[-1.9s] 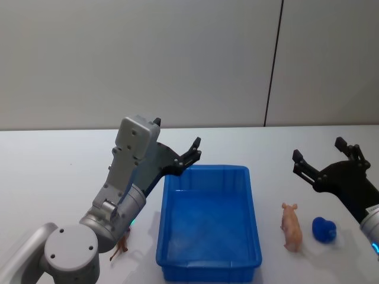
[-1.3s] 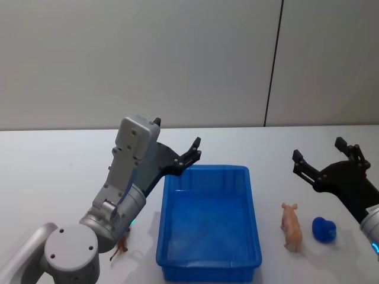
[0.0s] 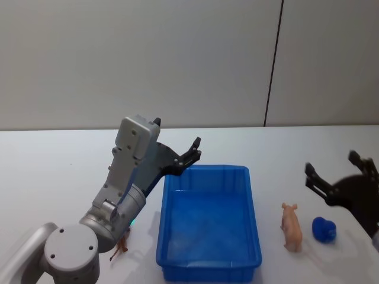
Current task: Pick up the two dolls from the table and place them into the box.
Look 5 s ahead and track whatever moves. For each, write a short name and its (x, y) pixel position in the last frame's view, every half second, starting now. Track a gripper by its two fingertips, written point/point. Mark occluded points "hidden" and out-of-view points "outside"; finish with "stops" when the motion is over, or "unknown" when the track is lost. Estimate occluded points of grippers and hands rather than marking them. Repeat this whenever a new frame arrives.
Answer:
blue toy duck: (324, 230) (324, 230) (324, 230) (323, 230) (322, 230) (322, 214) (323, 194) (311, 178) (280, 168) (241, 187) (215, 217)
robot's right gripper: (308, 169)/(349, 157) (333, 211)/(375, 199) (328, 231)/(366, 217) (311, 239)/(346, 225) (309, 236)/(330, 228) (311, 235)/(326, 229) (315, 209)/(329, 204) (305, 172)/(315, 168) (271, 168)/(277, 164) (229, 193)/(233, 189) (198, 216)/(214, 200)

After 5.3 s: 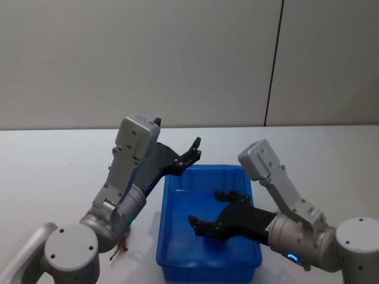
blue toy duck: (214, 240) (209, 249) (204, 258) stops
pink toy pig: (291, 228) (291, 228) (291, 228) (291, 228) (291, 228) (291, 228) (291, 228) (290, 215) (289, 202) (269, 177) (231, 179)
robot's right gripper: (192, 221)/(215, 198) (221, 213)/(250, 190) (270, 223)/(304, 205) (300, 232)/(336, 217) (290, 235)/(325, 223) (277, 232)/(312, 222) (274, 227)/(298, 220) (279, 224)/(291, 221) (282, 206)/(294, 202) (263, 181)/(275, 175) (227, 178)/(238, 171)

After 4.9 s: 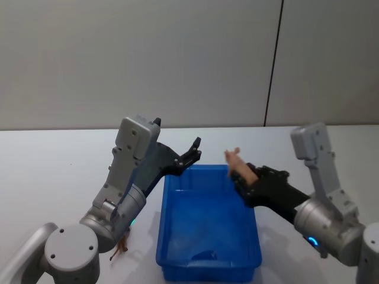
pink toy pig: (242, 169) (191, 220) stops
brown toy lion: (121, 224) (121, 224) (121, 224) (121, 224) (121, 224) (121, 224) (121, 224) (121, 224) (121, 224) (124, 221) (126, 212)
robot's left gripper: (159, 120)/(197, 139) (159, 120)/(197, 139) (159, 120)/(197, 139) (159, 120)/(197, 139) (149, 128)/(187, 145) (119, 159)/(158, 172) (104, 195)/(142, 205) (107, 210)/(141, 219) (111, 217)/(143, 225) (118, 221)/(138, 225) (122, 217)/(132, 220)
robot's right gripper: (236, 176)/(247, 169) (194, 190)/(213, 177) (196, 190)/(224, 171) (236, 179)/(266, 162) (289, 174)/(325, 161) (345, 175)/outside (372, 176)/outside outside outside stops

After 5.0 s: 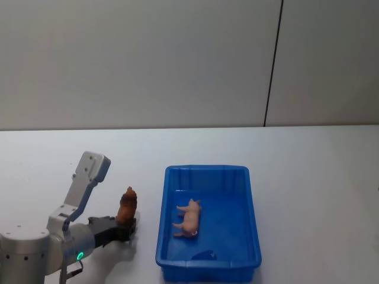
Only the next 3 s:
brown toy lion: (126, 212) (142, 184) (158, 157) (182, 150) (211, 189) (219, 227) (219, 227)
robot's left gripper: (122, 217)/(132, 220) (126, 187)/(136, 190) (150, 154)/(160, 158) (182, 157)/(191, 161) (203, 175)/(215, 180) (196, 166)/(218, 177) (180, 141)/(206, 154)

